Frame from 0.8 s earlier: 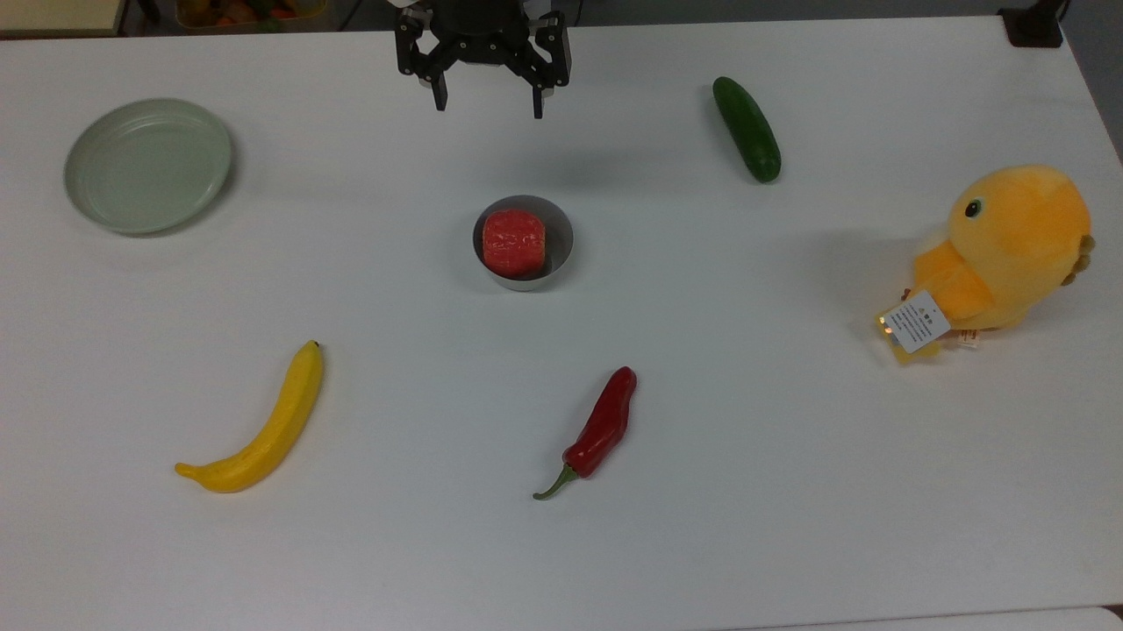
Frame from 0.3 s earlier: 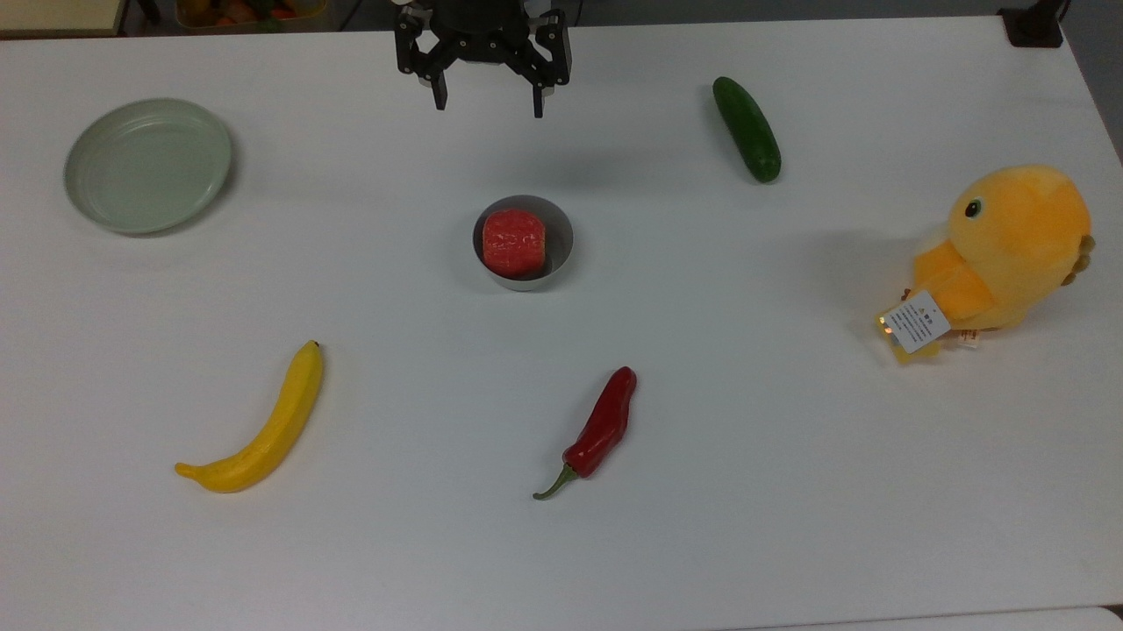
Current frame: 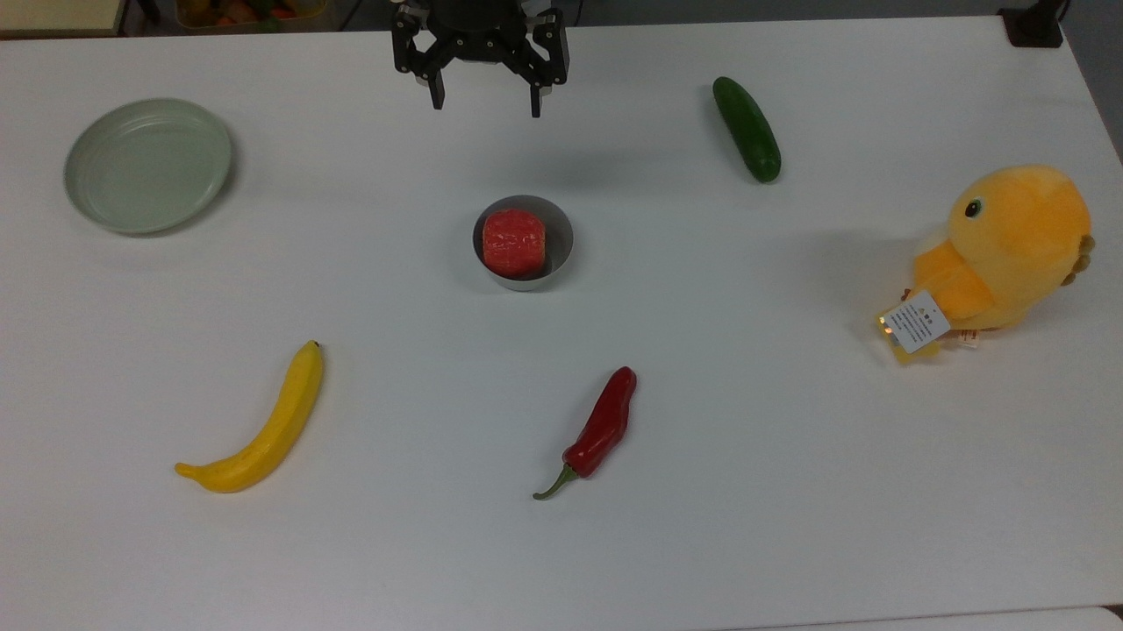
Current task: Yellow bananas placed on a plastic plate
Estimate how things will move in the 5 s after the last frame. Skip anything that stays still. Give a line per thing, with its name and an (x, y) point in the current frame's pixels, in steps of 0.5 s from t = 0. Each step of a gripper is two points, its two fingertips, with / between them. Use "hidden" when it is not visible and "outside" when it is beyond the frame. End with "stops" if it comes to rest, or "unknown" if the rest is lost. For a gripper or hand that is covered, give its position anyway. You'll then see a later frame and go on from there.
yellow banana: (270, 435) (270, 435) (270, 435) (270, 435) (270, 435) (270, 435) (270, 435) (269, 435) (262, 430) (231, 410) (210, 343)
gripper: (442, 103)/(531, 110) (453, 101)/(543, 107) (429, 115)/(520, 123) (297, 194)/(378, 218) (229, 266)/(302, 301) (224, 339)/(291, 377) (243, 378)/(307, 417) (259, 393)/(313, 428) (275, 409)/(294, 422) (255, 406)/(274, 420) (237, 328)/(259, 341)

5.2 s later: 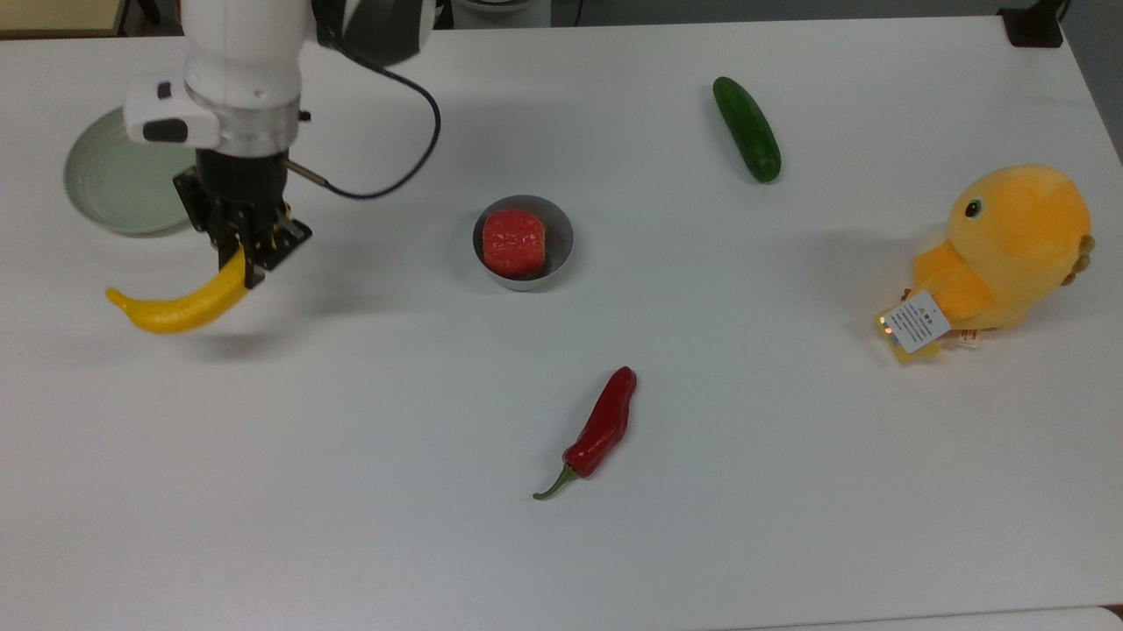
yellow banana: (209, 293) (187, 231) (167, 196) (152, 176) (168, 187) stops
gripper: (232, 274)/(253, 287) (204, 205)/(226, 217) (181, 177)/(201, 189) (164, 153)/(185, 164) (150, 137)/(199, 163) (128, 124)/(196, 161) (189, 98)/(265, 128) (338, 116)/(427, 132) (377, 130)/(466, 142) (409, 135)/(497, 143) (421, 134)/(509, 141)

